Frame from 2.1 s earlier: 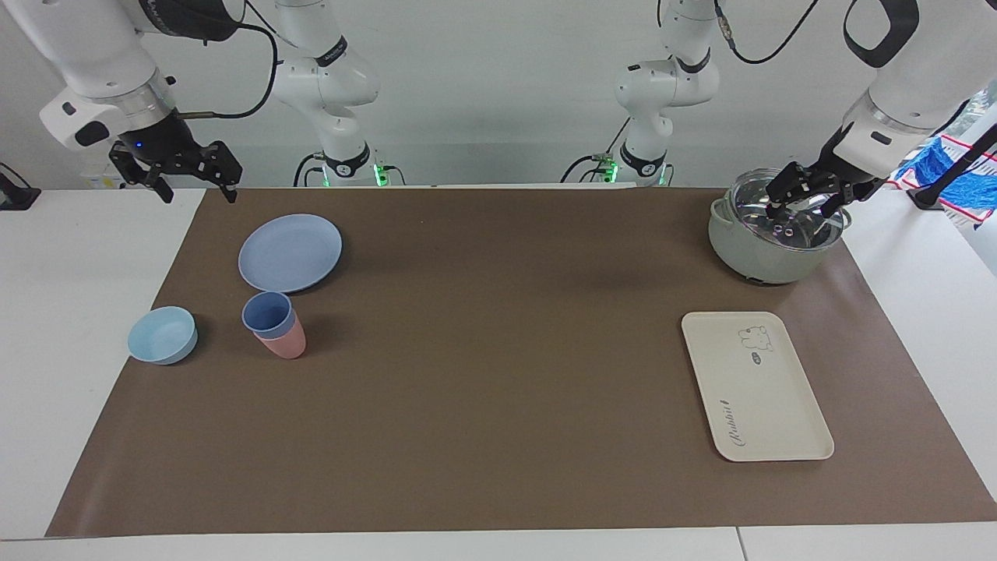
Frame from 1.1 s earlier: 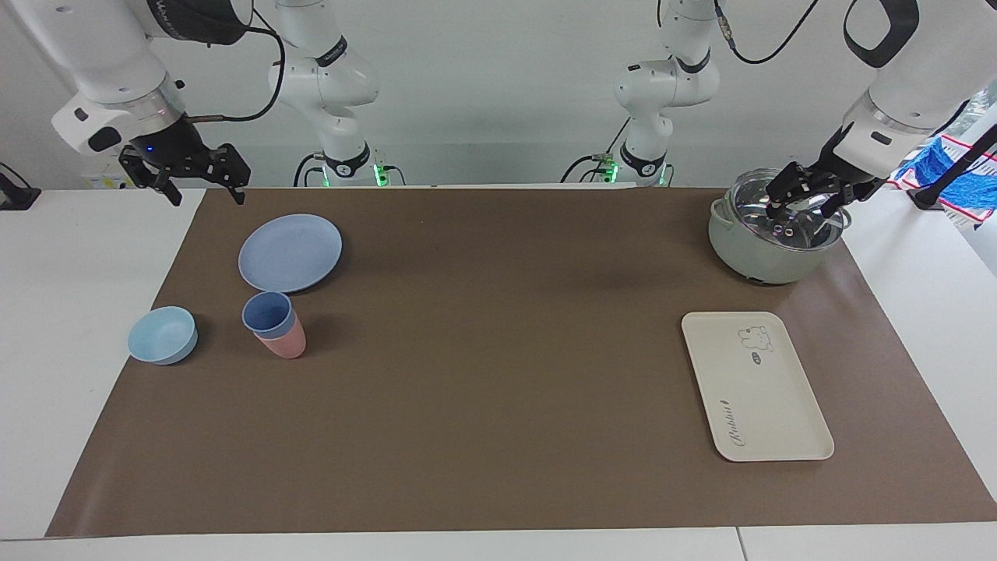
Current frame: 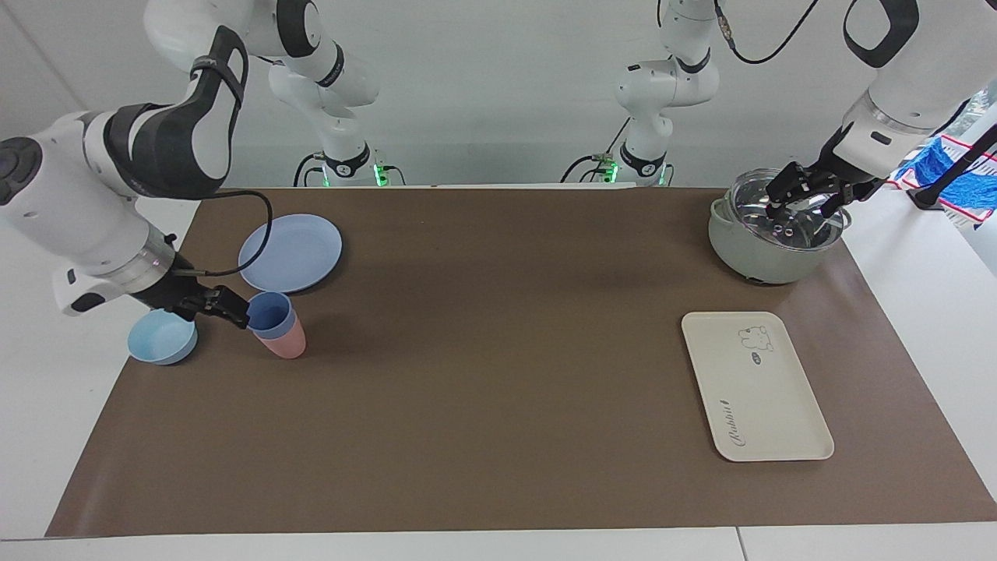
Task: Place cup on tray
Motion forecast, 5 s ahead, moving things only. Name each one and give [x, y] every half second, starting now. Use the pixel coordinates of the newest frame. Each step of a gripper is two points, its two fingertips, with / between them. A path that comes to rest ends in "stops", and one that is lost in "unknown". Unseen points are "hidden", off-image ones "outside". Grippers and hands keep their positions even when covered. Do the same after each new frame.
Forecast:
blue cup: [274, 323] [274, 323] [274, 323] [274, 323] [274, 323] [275, 321] [279, 317] [284, 310] [356, 303] [463, 297] [550, 286]
pink cup: [279, 332] [279, 332] [279, 332] [279, 332] [279, 332] [280, 331] [285, 328] [292, 321] [363, 313] [465, 306] [549, 296]
robot's left gripper: [774, 214]/[825, 212] [774, 214]/[825, 212] [774, 214]/[825, 212] [774, 214]/[825, 212] [774, 214]/[825, 212] [774, 214]/[825, 212] [773, 214]/[825, 212] [774, 214]/[826, 212] [777, 229]/[826, 222] [758, 251]/[800, 238] [704, 267]/[741, 250]
robot's right gripper: [195, 317]/[245, 324] [207, 355]/[243, 370] [224, 355]/[249, 377] [250, 340]/[271, 366] [261, 333]/[280, 361] [273, 325]/[290, 353] [285, 324]/[298, 347] [297, 313]/[307, 340] [365, 301]/[375, 333] [478, 296]/[485, 331] [550, 285]/[555, 318]

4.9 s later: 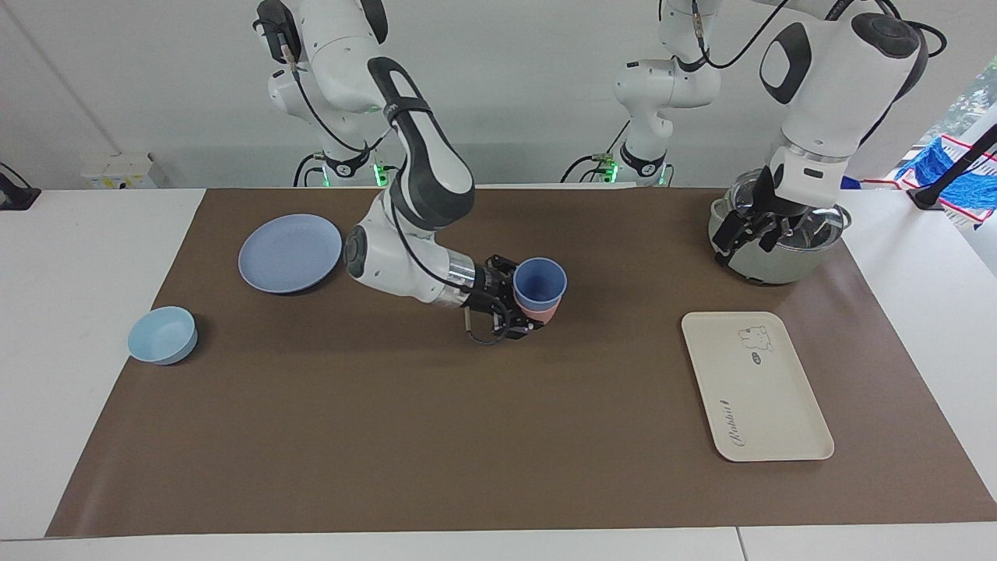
blue cup: [539, 290] [577, 277] [588, 275] [587, 276] [589, 274] [632, 250] [754, 286] [770, 338] [761, 355] stops
pink cup: [539, 298] [575, 291] [585, 291] [584, 291] [584, 291] [578, 291] [488, 307] [371, 316] [283, 313] [269, 323] [273, 332]
robot's left gripper: [723, 263]/[763, 249] [629, 267]/[666, 251] [599, 267]/[637, 251] [596, 269]/[615, 260] [604, 266]/[605, 265] [649, 237]/[650, 236] [773, 266]/[774, 265] [788, 327]/[789, 326] [779, 341]/[780, 340] [775, 347]/[785, 337] [783, 315]/[821, 303]
robot's right gripper: [536, 289]/[541, 323] [578, 278]/[581, 310] [580, 279]/[582, 311] [580, 279]/[582, 311] [580, 280]/[582, 311] [576, 282]/[578, 315] [497, 297]/[501, 333] [373, 308]/[378, 341] [287, 305]/[292, 334] [277, 313]/[284, 342] [280, 327]/[289, 356]

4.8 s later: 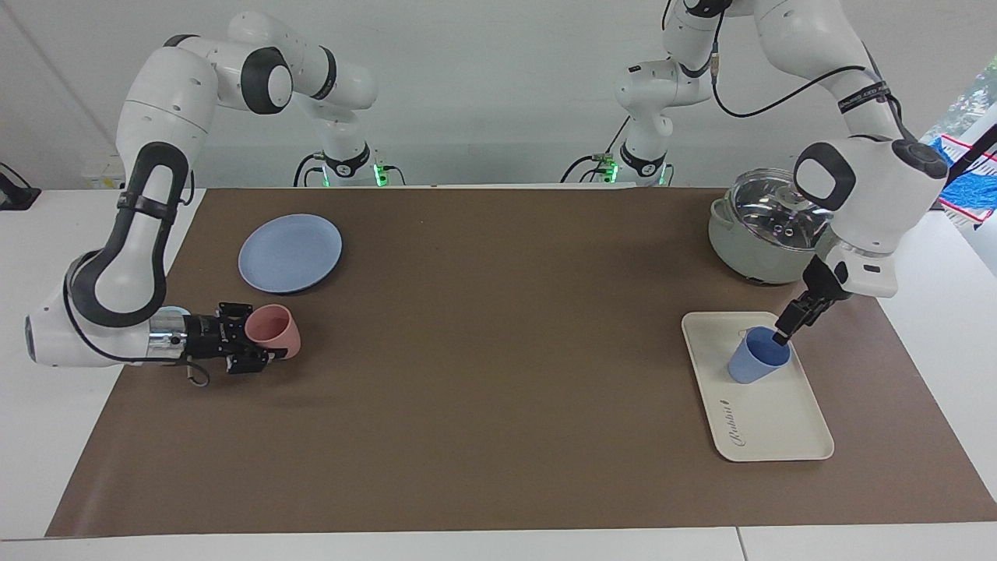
robot's left gripper: [783, 340]/[808, 322] [771, 272]/[819, 269] [773, 217]/[826, 217] stops
robot's right gripper: [279, 323]/[288, 352] [279, 327]/[288, 356] [275, 325]/[286, 360] [255, 329]/[268, 361] [208, 314]/[230, 337] [189, 277]/[225, 293] [170, 235]/[218, 243] [178, 194]/[230, 199] [188, 185]/[242, 192] [184, 185]/[238, 193] [194, 207]/[246, 212]

